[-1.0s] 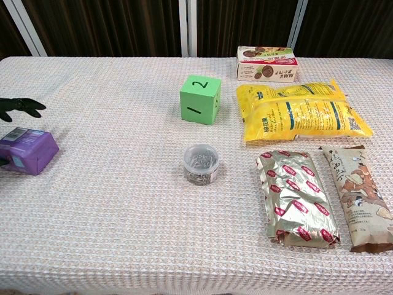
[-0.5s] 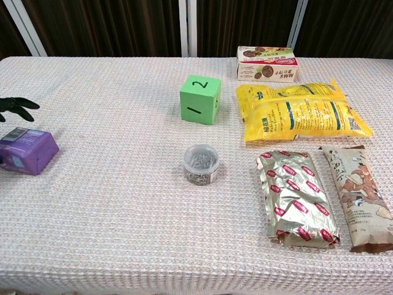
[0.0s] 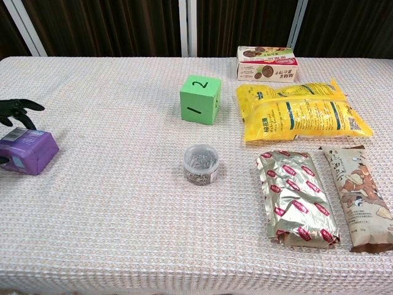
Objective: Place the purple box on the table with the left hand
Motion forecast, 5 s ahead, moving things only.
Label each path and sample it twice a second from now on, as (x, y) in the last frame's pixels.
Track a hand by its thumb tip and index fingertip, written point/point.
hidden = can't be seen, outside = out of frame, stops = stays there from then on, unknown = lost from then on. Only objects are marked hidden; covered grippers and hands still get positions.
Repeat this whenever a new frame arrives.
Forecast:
purple box: (27, 151) (25, 140) (14, 114) (13, 114) (18, 128) (22, 129) (22, 129) (22, 129) (22, 129) (22, 129) (19, 130)
left robot hand: (9, 160)/(44, 109) (10, 149)/(41, 104) (0, 126)/(36, 82) (0, 125)/(47, 90) (2, 135)/(56, 107) (1, 147)/(61, 104) (0, 134)/(29, 83) (0, 131)/(19, 75) (0, 134)/(29, 78) (9, 136)/(42, 84) (11, 134)/(44, 88)

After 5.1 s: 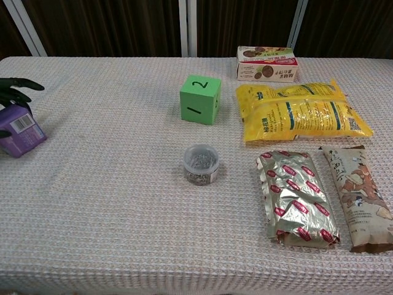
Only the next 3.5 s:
purple box: (18, 130) (14, 133) (13, 132) (1, 113) (0, 114) (2, 127) (6, 140) (6, 140)
left robot hand: (11, 134)/(44, 88) (12, 137)/(45, 90) (11, 133)/(43, 86) (0, 118)/(32, 76) (0, 125)/(32, 88) (3, 142)/(43, 90) (14, 159)/(46, 87) outside

